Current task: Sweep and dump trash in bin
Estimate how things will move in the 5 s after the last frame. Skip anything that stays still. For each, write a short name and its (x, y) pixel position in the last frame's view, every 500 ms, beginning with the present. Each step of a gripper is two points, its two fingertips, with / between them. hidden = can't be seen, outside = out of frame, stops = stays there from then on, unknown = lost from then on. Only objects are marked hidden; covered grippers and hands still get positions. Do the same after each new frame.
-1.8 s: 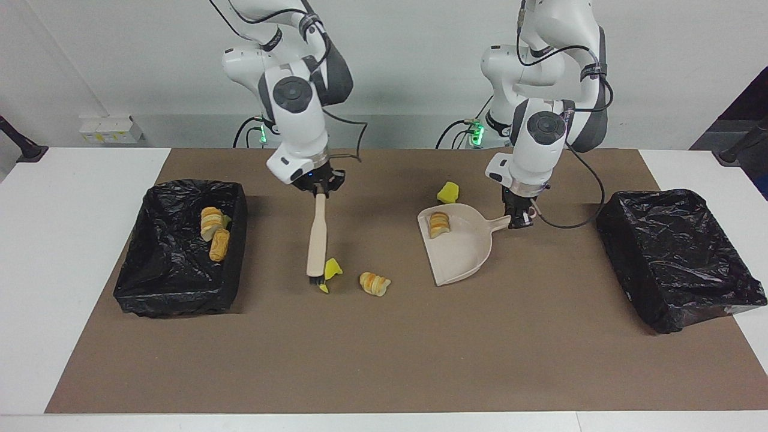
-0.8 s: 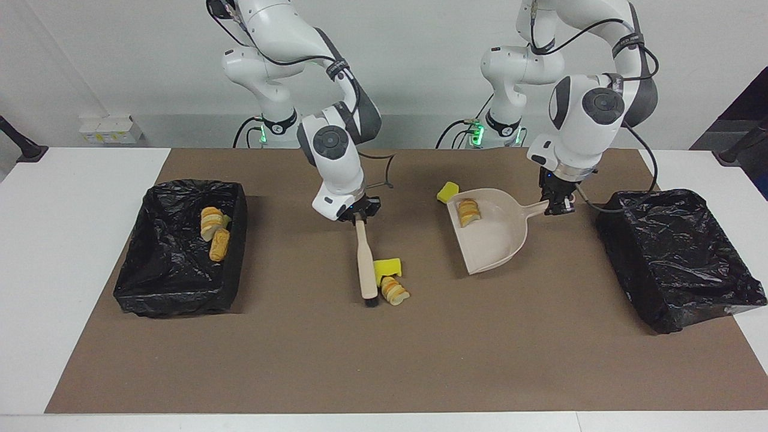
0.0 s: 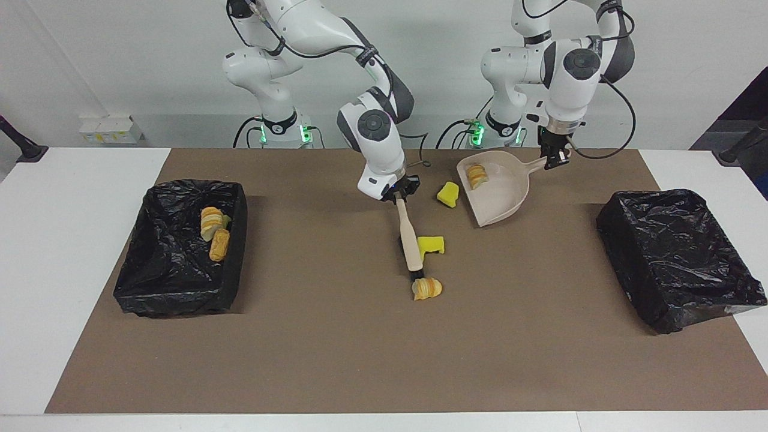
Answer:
beige hand brush: (409, 238) (417, 216) (433, 194) (433, 195) (413, 221) (390, 258) (383, 286) (399, 280) (412, 265) (432, 237) (435, 227)
beige dustpan: (498, 185) (480, 188) (466, 199) (467, 214) (475, 229) (476, 242) (476, 248) (477, 250) (476, 254) stops
brown toy croissant: (476, 175) (457, 180) (455, 186) (463, 197) (467, 211) (469, 224) (468, 229) (469, 231) (470, 235) stops
striped toy croissant: (426, 288) (426, 288) (426, 288) (426, 288) (426, 288) (426, 288) (426, 288) (429, 286) (437, 280) (456, 267) (461, 265)
notched yellow sponge piece: (430, 246) (444, 229) (458, 221) (465, 231) (469, 250) (473, 264) (474, 271) (474, 273) (471, 278) (481, 279) (480, 280)
yellow sponge chunk: (448, 193) (442, 197) (451, 200) (460, 210) (460, 226) (462, 239) (462, 245) (463, 247) (461, 252) (469, 252) (479, 254)
robot's left gripper: (544, 161)/(549, 169) (514, 152)/(521, 158) (503, 171)/(509, 178) (511, 191)/(516, 198) (521, 205)/(527, 213) (524, 218)/(531, 226) (524, 223)/(531, 231) (532, 223)/(539, 232) (526, 227)/(531, 236) (525, 228)/(531, 237) (526, 235)/(531, 244)
robot's right gripper: (395, 203)/(403, 201) (399, 182)/(406, 180) (413, 166)/(421, 163) (423, 157)/(430, 154) (402, 186)/(410, 184) (374, 222)/(383, 221) (370, 248)/(378, 246) (387, 242)/(395, 239) (393, 234)/(401, 231) (419, 200)/(427, 197) (423, 194)/(431, 192)

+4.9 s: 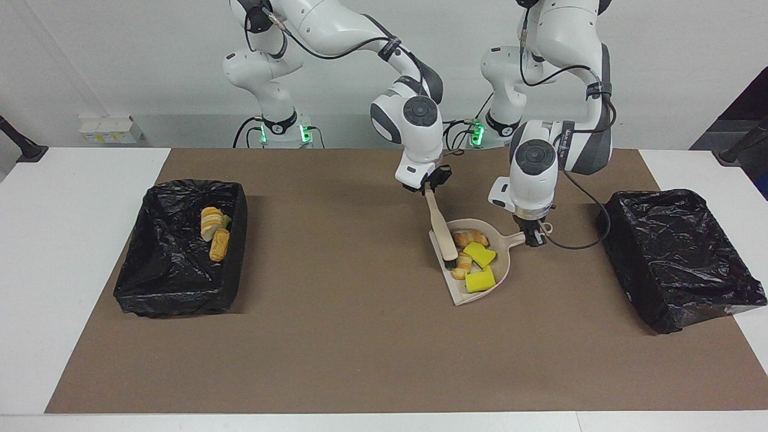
beige hand brush: (440, 227) (392, 233) (344, 227) (371, 198) (395, 186) (412, 181) stops
beige dustpan: (472, 258) (478, 257) (502, 255) (549, 247) (616, 238) (687, 229) (726, 229) (744, 219) (759, 196) (745, 194) (677, 215)
brown toy croissant: (472, 240) (476, 238) (499, 236) (545, 227) (609, 217) (676, 209) (694, 215) (678, 237) stops
striped toy croissant: (461, 265) (465, 264) (487, 263) (533, 254) (599, 245) (665, 238) (674, 250) (664, 253) stops
notched yellow sponge piece: (480, 280) (484, 280) (508, 281) (557, 274) (624, 264) (693, 254) (726, 259) (719, 267) (724, 265) stops
yellow sponge chunk: (479, 254) (484, 254) (508, 253) (555, 245) (621, 235) (690, 226) (713, 230) (705, 245) stops
robot's left gripper: (525, 234)/(530, 243) (530, 237)/(535, 247) (557, 239)/(562, 249) (608, 229)/(614, 240) (681, 219)/(688, 229) (762, 205)/outside outside outside outside outside (762, 176)/outside
robot's right gripper: (423, 194)/(431, 192) (386, 197)/(394, 196) (336, 191)/(345, 191) (363, 166)/(371, 166) (392, 147)/(400, 147) (401, 153)/(409, 152) (399, 156)/(420, 155) (369, 172)/(400, 173) (308, 167)/(344, 170) (259, 163)/(300, 167) (254, 169)/(296, 172)

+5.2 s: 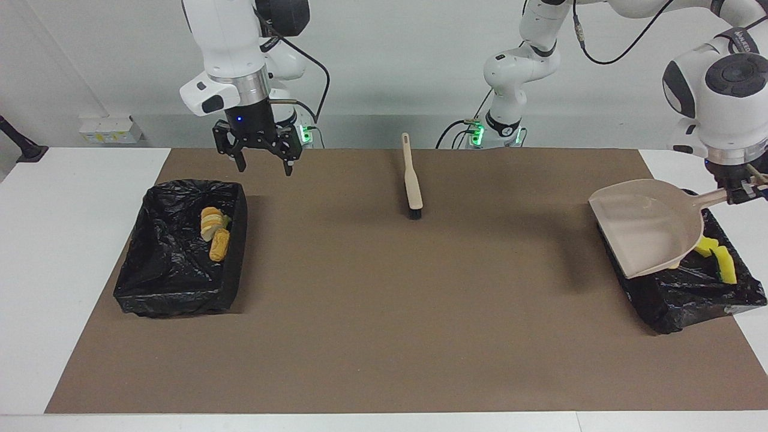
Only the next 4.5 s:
beige dustpan: (652, 223) (563, 255) (508, 278) (455, 283) (428, 289) stops
robot's left gripper: (726, 188)/(735, 199) (618, 216)/(628, 225) (530, 223)/(541, 228) (456, 226)/(467, 228) (411, 239)/(422, 239) (431, 245)/(464, 242) (520, 248)/(557, 248) (579, 200)/(620, 203) (582, 172)/(625, 174) (582, 174)/(625, 176)
robot's right gripper: (244, 170)/(287, 173) (213, 161)/(258, 164) (211, 150)/(256, 153) (205, 150)/(249, 154) (182, 151)/(225, 157) stops

